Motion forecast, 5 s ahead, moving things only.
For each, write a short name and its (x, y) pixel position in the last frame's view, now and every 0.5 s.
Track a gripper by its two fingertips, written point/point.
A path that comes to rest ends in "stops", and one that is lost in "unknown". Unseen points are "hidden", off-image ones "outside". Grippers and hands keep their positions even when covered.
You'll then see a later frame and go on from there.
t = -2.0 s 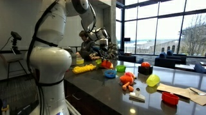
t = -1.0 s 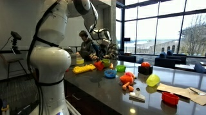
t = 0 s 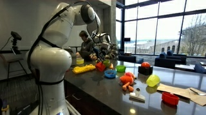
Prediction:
red measuring cup: (100, 66) (102, 67) (103, 68) (105, 68) (107, 66) (107, 66) (108, 67) (111, 66) (115, 66) (118, 65) (123, 60)
gripper: (98, 63)/(98, 63) (99, 64)/(100, 64) (102, 66)/(102, 66) (102, 64)/(102, 65) (104, 63)/(104, 63) (104, 63)/(104, 63) (104, 64)/(105, 64) (107, 63)/(108, 63) (112, 62)/(112, 63) (113, 64)/(113, 64) (119, 58)/(120, 58)

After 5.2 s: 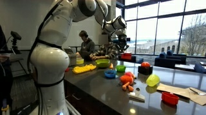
red measuring cup: (126, 56) (129, 56) (131, 57) (130, 57) (136, 65) (136, 69) (137, 71) (139, 73) (140, 75) stops
gripper: (122, 54)/(122, 54) (128, 52)/(128, 52) (127, 54)/(128, 54) (126, 54)/(127, 54) (132, 62)/(133, 62) (135, 66)/(135, 66) (128, 67)/(129, 68) (132, 69)/(132, 69) (136, 72)/(136, 72) (134, 72)/(138, 73) (133, 62)/(141, 64)

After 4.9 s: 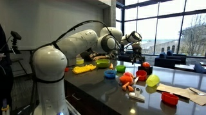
gripper: (133, 65)/(141, 66) (128, 50)/(136, 52) (123, 48)/(128, 50) (121, 48)/(123, 50) (120, 51)/(122, 52) (125, 59)/(129, 62) (125, 63)/(128, 66) (122, 49)/(125, 51) (118, 43)/(120, 44) (118, 46)/(120, 47) (116, 56)/(118, 57)

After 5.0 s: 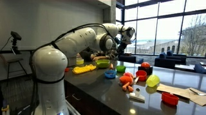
gripper: (116, 56)/(118, 57) (115, 60)/(117, 62) (115, 62)/(118, 64) (116, 64)/(119, 66) (115, 65)/(119, 68) (115, 66)/(119, 69) (115, 67)/(119, 69) (116, 68)/(118, 69) (116, 68)/(119, 69) (115, 67)/(119, 68) (113, 67)/(118, 68)

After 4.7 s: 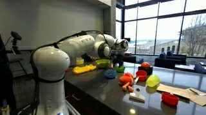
green measuring cup: (119, 69) (120, 69) (120, 68) (120, 68) (121, 68) (123, 67) (125, 65) (127, 63) (132, 61) (137, 59) (139, 60)
gripper: (114, 67)/(119, 68) (113, 67)/(118, 69) (114, 68)/(117, 69) (116, 68)/(117, 68) (117, 67)/(117, 67) (119, 65)/(120, 65) (121, 63)/(121, 63) (122, 61)/(123, 61) (128, 58)/(128, 58) (132, 57)/(133, 57) (134, 58)/(135, 58)

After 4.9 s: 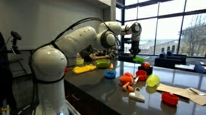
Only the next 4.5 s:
green measuring cup: (139, 60) (138, 61) (137, 61) (136, 62) (137, 61) (140, 57) (147, 57) (149, 61) (150, 68) (148, 72)
gripper: (134, 58)/(134, 58) (136, 58)/(136, 58) (135, 58)/(135, 58) (131, 60)/(132, 60) (132, 60)/(132, 60) (134, 55)/(135, 55) (141, 55)/(142, 55) (144, 58)/(144, 58) (143, 66)/(143, 66) (143, 68)/(144, 68)

